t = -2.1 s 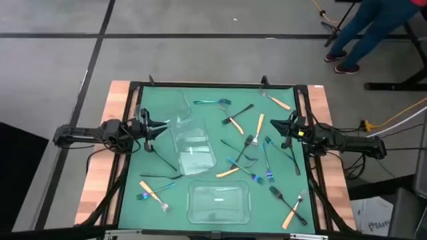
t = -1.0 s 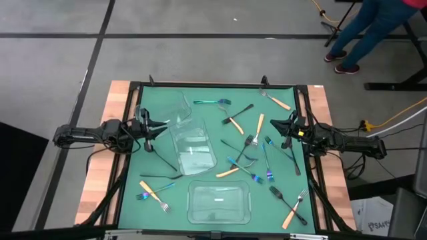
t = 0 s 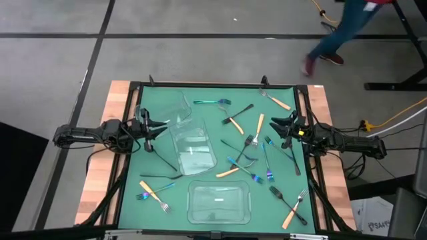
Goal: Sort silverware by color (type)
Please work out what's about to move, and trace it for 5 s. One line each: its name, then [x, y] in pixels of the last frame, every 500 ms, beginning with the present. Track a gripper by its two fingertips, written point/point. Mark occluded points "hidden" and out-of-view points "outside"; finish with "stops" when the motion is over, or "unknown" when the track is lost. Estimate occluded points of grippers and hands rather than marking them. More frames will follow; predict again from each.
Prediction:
iridescent fork: [279, 148] [279, 148] [279, 148] [279, 148] [279, 148] [279, 148] [279, 148] [279, 148] [278, 148] [271, 146] [254, 144]
robot's right gripper: [270, 124]/[271, 119] [274, 118]/[276, 112] [269, 118]/[272, 112] [269, 134]/[271, 128] [276, 144]/[279, 137] [278, 148]/[280, 141] [278, 151]/[280, 145] [278, 153]/[280, 146] [278, 151]/[279, 150] [278, 150]/[278, 150] [265, 146]/[265, 146]

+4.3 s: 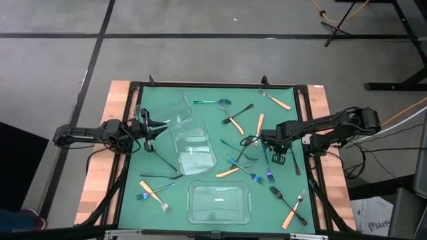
iridescent fork: [278, 147] [261, 145] [244, 142] [228, 140] [211, 143] [201, 145] stops
robot's right gripper: [278, 150]/[278, 150] [271, 148]/[271, 148] [252, 141]/[252, 141] [222, 137]/[222, 137] [202, 139]/[202, 139] [200, 147]/[200, 147] [203, 148]/[203, 148] [203, 147]/[203, 147] [203, 148]/[203, 146] [202, 148]/[202, 146] [214, 141]/[214, 138]

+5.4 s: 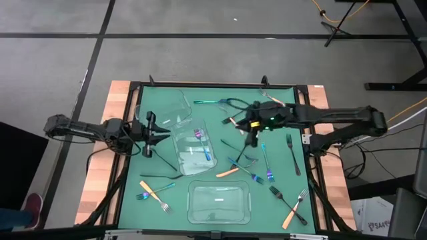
black fork: [162, 157] [162, 157] [162, 157] [162, 157] [162, 157] [162, 157] [163, 157] [164, 154] [166, 149] [165, 136] [159, 112]
robot's left gripper: [172, 133]/[171, 136] [179, 144]/[178, 148] [170, 152]/[169, 155] [169, 157]/[168, 159] [167, 160]/[166, 162] [166, 159]/[165, 162] [166, 160]/[166, 160] [167, 161]/[167, 161] [169, 158]/[169, 158] [178, 131]/[178, 132] [171, 112]/[171, 112]
robot's right gripper: [237, 127]/[238, 124] [251, 127]/[251, 124] stops

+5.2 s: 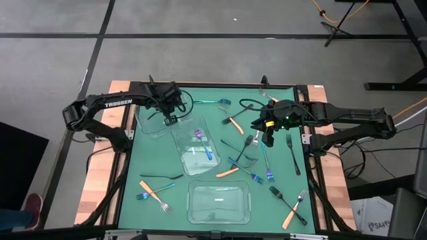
robot's right gripper: [251, 127]/[252, 124] [251, 127]/[252, 124] [251, 127]/[252, 124] [251, 127]/[252, 124] [251, 127]/[252, 124] [252, 128]/[253, 125] [257, 130]/[257, 127] [265, 142]/[263, 139] [263, 146]/[261, 143] [266, 153]/[264, 152] [268, 162]/[266, 161]

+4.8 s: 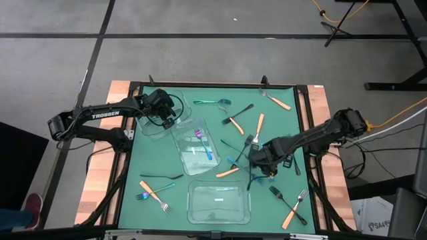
iridescent fork: [268, 164] [268, 164] [268, 163] [269, 163] [269, 162] [270, 162] [266, 157] [254, 147] [233, 134] [213, 126] [201, 133]
clear plastic container: [219, 202] [219, 202] [219, 202] [219, 202] [219, 202] [219, 202] [216, 202] [211, 201] stops
robot's right gripper: [268, 159]/[265, 158] [267, 163]/[265, 162] [268, 162]/[265, 161] [270, 164]/[267, 163] [270, 164]/[267, 163] [268, 163]/[268, 163] [267, 160]/[267, 160] [256, 148]/[256, 148] [235, 134]/[235, 134] [210, 126]/[210, 126] [199, 133]/[199, 133]

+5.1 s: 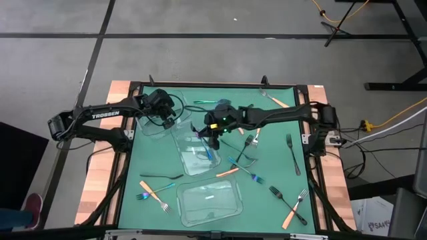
iridescent fork: [199, 135] [200, 139] [201, 140] [202, 140] [206, 142] [208, 143] stops
robot's right gripper: [199, 135]/[199, 135] [200, 140]/[200, 140] [202, 141]/[202, 141] [201, 140]/[202, 140] [201, 141]/[202, 139] [199, 139]/[200, 137] [205, 135]/[205, 132] [222, 135]/[223, 132] [246, 143]/[247, 140] [266, 157]/[267, 155] [282, 164]/[284, 163]

